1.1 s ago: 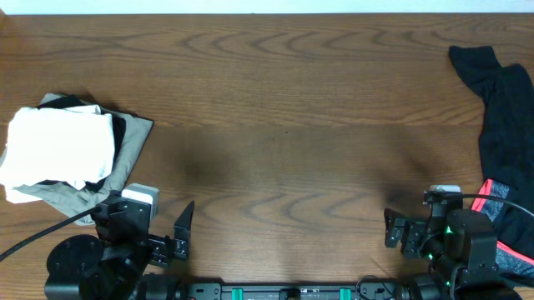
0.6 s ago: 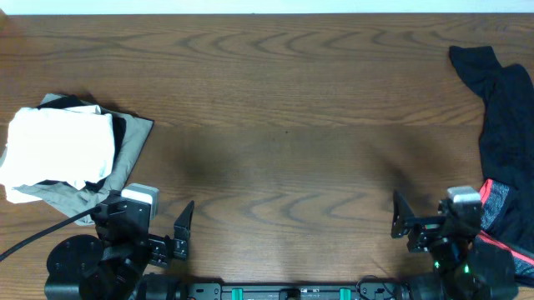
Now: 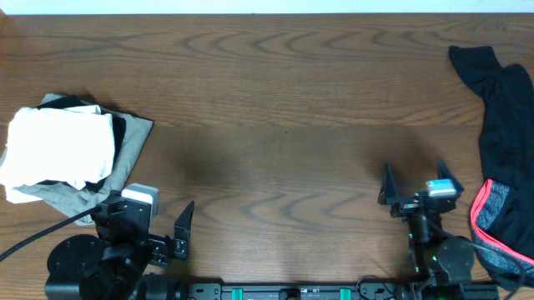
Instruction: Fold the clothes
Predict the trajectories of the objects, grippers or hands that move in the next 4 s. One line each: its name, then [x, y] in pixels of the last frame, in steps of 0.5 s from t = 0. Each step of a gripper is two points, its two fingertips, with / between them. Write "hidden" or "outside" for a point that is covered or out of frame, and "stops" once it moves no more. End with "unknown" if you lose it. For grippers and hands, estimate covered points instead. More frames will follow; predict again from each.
robot's left gripper: [137, 192]/[190, 208] [137, 192]/[190, 208] [137, 192]/[190, 208] [139, 195]/[190, 209] [151, 188]/[197, 198] [133, 163]/[183, 164] [141, 170]/[187, 171] stops

